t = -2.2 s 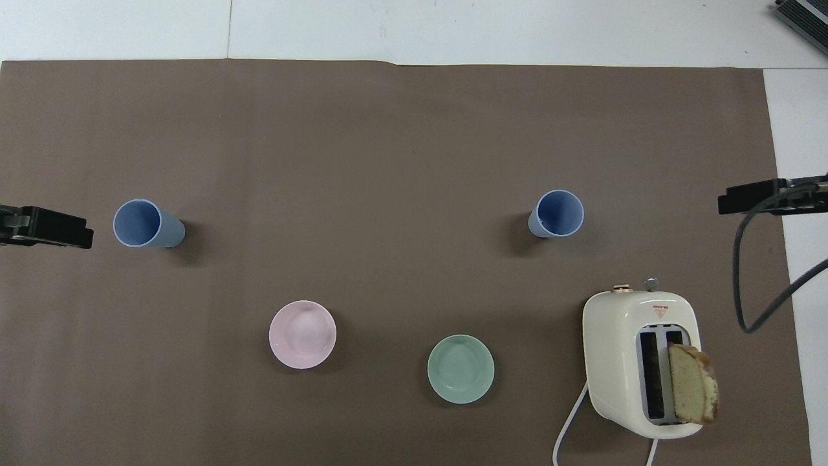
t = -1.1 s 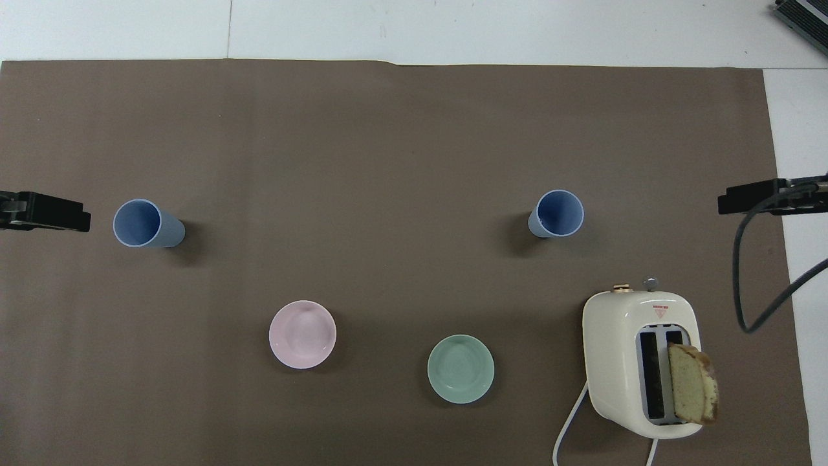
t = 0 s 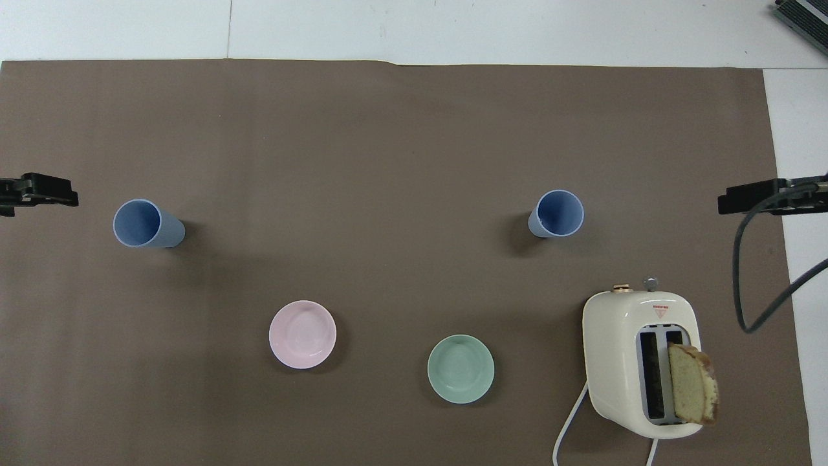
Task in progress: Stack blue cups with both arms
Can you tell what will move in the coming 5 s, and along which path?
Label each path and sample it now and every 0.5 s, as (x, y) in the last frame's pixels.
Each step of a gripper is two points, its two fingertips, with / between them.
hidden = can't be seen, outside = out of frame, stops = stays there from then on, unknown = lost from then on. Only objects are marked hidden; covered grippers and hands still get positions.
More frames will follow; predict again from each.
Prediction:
blue cup: (147, 224) (147, 224) (147, 224) (146, 220) (155, 197) (265, 191) (357, 210) (381, 214) stops
robot's left gripper: (65, 196)/(2, 206) (120, 225)/(67, 233) (126, 229)/(93, 236) (116, 226)/(114, 226) (110, 196)/(107, 197) (239, 195)/(237, 196) (344, 217)/(341, 218) (358, 218)/(356, 219) (365, 217)/(361, 218) (365, 198)/(321, 208) (271, 181)/(214, 189)
robot's right gripper: (797, 204)/(724, 205) (797, 204)/(724, 205) (797, 204)/(724, 205) (797, 204)/(724, 205) (797, 204)/(724, 205) (797, 204)/(724, 205) (797, 204)/(724, 205) (797, 204)/(724, 205) (797, 204)/(724, 205) (797, 204)/(724, 205) (767, 200)/(698, 203)

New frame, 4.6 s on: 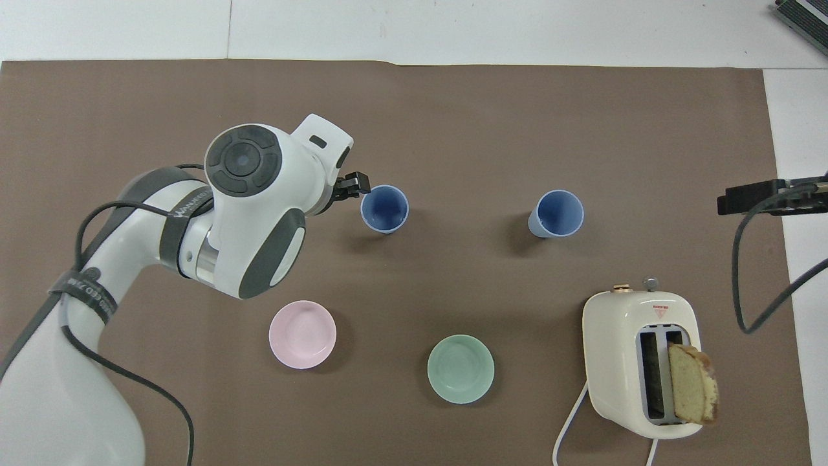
blue cup: (556, 214) (556, 214) (556, 214) (556, 214) (556, 214) (556, 214) (555, 210) (533, 193) (475, 177) (421, 186) (393, 194)
robot's left gripper: (353, 191)/(303, 202) (252, 184)/(194, 190) (178, 203)/(115, 200) (125, 213)/(52, 209) (93, 218)/(12, 214) (74, 223)/outside (63, 230)/outside (65, 232)/outside (70, 233)/outside (73, 233)/outside (61, 232)/outside
robot's right gripper: (796, 204)/(723, 205) (746, 197)/(680, 200) (680, 191)/(624, 193) (635, 197)/(582, 198) (621, 204)/(571, 203) (603, 207)/(558, 206) (575, 209)/(566, 209) (562, 191)/(560, 191) (499, 178)/(496, 178) (446, 186)/(444, 186) (417, 193)/(414, 193)

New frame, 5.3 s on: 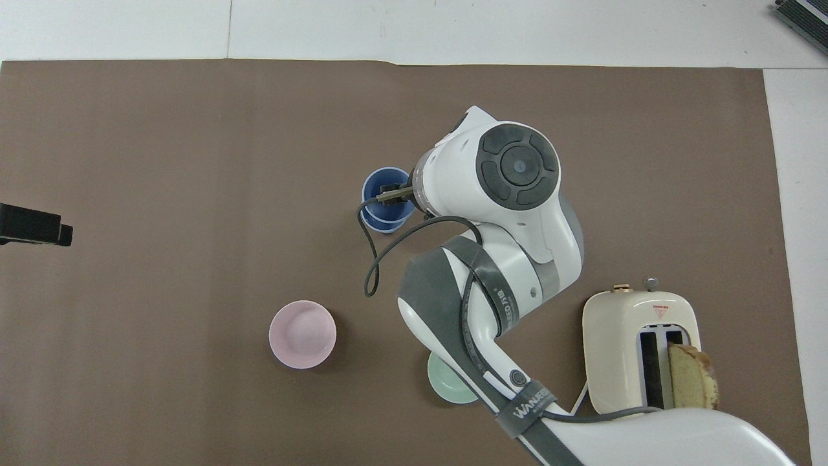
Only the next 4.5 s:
robot's right gripper: (414, 193)/(412, 193) (414, 196)/(411, 196) (405, 197)/(402, 197) (406, 200)/(404, 200) (422, 198)/(396, 203) (449, 185)/(400, 191) (549, 159)/(489, 161) (666, 168)/(598, 171) (737, 192)/(667, 196) (735, 199)/(666, 204)

